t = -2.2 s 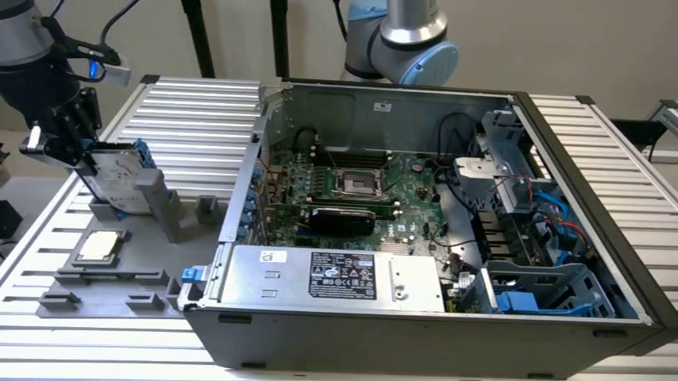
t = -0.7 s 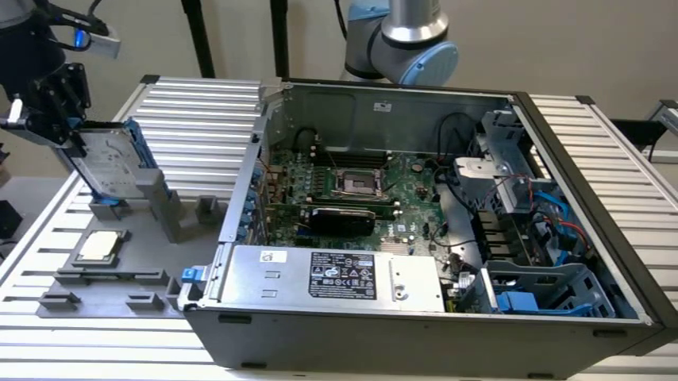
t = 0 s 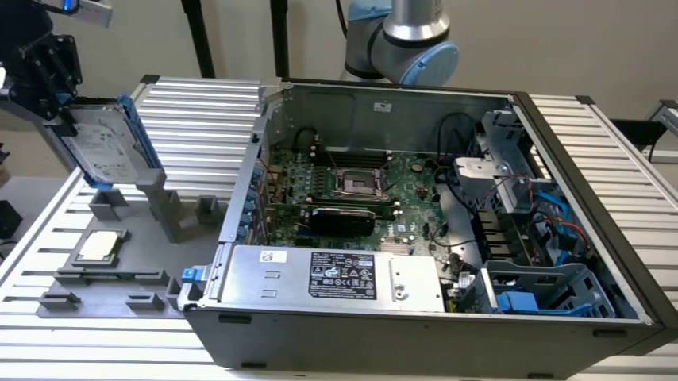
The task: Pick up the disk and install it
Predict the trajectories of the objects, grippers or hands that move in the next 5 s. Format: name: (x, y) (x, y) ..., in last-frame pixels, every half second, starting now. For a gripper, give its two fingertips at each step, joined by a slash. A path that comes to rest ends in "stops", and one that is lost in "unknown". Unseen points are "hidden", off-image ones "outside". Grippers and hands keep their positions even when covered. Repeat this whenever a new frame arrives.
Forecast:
hard disk in blue caddy: (110, 143) (109, 130) (113, 116) (123, 100) (133, 85) (142, 70) (154, 57) (172, 50) (191, 47) (211, 47) (231, 49)
gripper: (82, 122)/(74, 133) (80, 108)/(72, 119) (84, 93)/(75, 104) (93, 77)/(85, 88) (104, 60)/(96, 70) (116, 43)/(108, 53) (130, 27)/(122, 37) (147, 16)/(140, 26) (167, 14)/(161, 24) (186, 14)/(181, 24) (207, 17)/(202, 27)

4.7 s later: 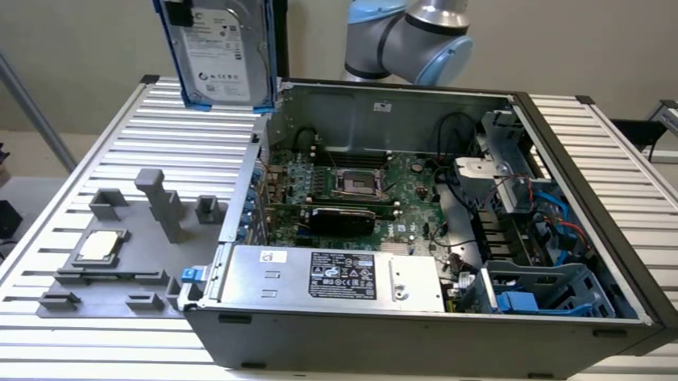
hard disk in blue caddy: (218, 48) (239, 50) (261, 53) (282, 56) (304, 60) (327, 64) (350, 69) (373, 74) (396, 79) (419, 85) (442, 91)
gripper: (195, 15)/(189, 25) (215, 18)/(211, 28) (236, 21)/(233, 32) (257, 25)/(254, 36) (279, 29)/(277, 40) (300, 33)/(299, 45) (323, 39)/(323, 50) (345, 44)/(346, 56) (366, 50)/(368, 63) (388, 56)/(391, 70) (411, 63)/(415, 77)

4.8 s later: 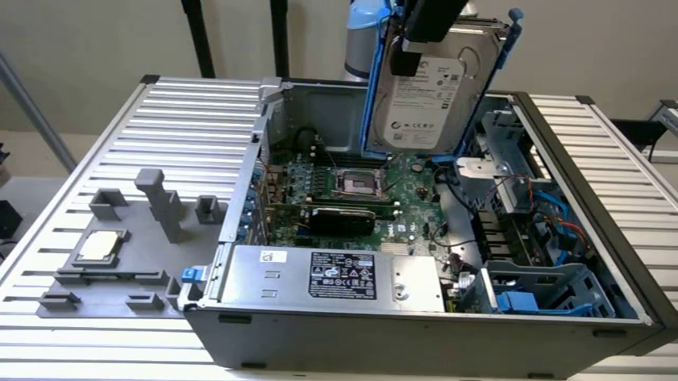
hard disk in blue caddy: (433, 88) (456, 96) (478, 103) (497, 112) (512, 122) (527, 131) (541, 141) (555, 150) (570, 161) (587, 171) (603, 182)
gripper: (402, 60)/(405, 74) (424, 67)/(429, 81) (444, 75)/(450, 90) (459, 83)/(466, 99) (473, 92)/(481, 109) (487, 102)/(496, 120) (501, 112)/(511, 130) (515, 122)/(526, 142) (530, 133)/(543, 154) (551, 144)/(566, 167) (584, 152)/(600, 175)

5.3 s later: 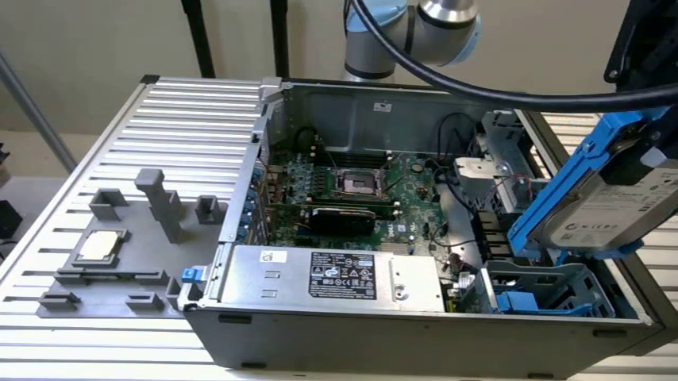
hard disk in blue caddy: (618, 184) (627, 186) (629, 187) (629, 187) (629, 187) (621, 193) (611, 200) (604, 207) (597, 213) (590, 219) (586, 225)
gripper: (602, 153)/(619, 177) (613, 155)/(631, 178) (613, 155)/(631, 178) (613, 155)/(631, 178) (612, 155)/(630, 179) (601, 164)/(619, 187) (592, 172)/(608, 196) (584, 181)/(599, 204) (578, 188)/(592, 212) (572, 196)/(586, 219) (570, 199)/(584, 222)

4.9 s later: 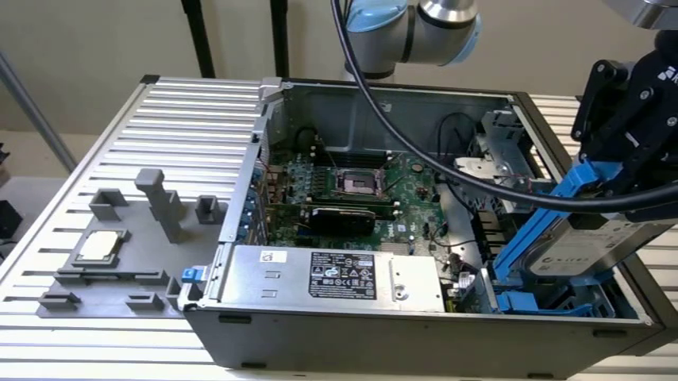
hard disk in blue caddy: (586, 224) (585, 226) (584, 227) (583, 229) (581, 230) (578, 233) (576, 234) (574, 235) (572, 236) (570, 238) (568, 240)
gripper: (570, 199)/(584, 222) (570, 201)/(583, 224) (569, 202)/(582, 225) (568, 203)/(581, 226) (567, 205)/(579, 227) (565, 207)/(577, 230) (563, 210)/(574, 232) (560, 212)/(571, 235) (556, 212)/(567, 234) (553, 212)/(564, 234) (551, 215)/(562, 237)

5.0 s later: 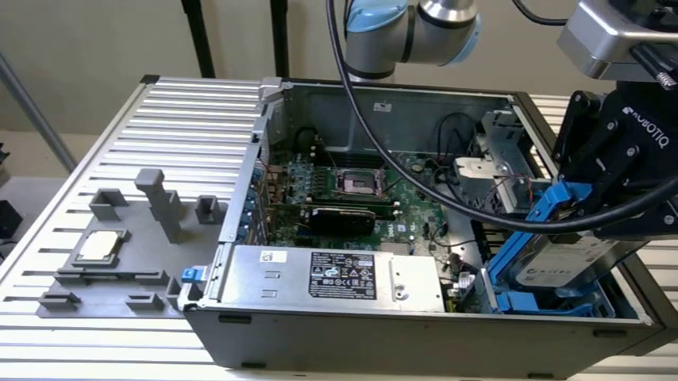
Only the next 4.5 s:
hard disk in blue caddy: (568, 240) (565, 243) (560, 251) (549, 266) (539, 281) (529, 296) stops
gripper: (551, 215)/(562, 237) (548, 218)/(559, 240) (545, 221)/(556, 243) (543, 223)/(555, 245) (540, 221)/(556, 250) (547, 220)/(563, 249) (560, 217)/(577, 246) (564, 221)/(575, 241) (569, 229)/(570, 232) (569, 230)/(570, 231)

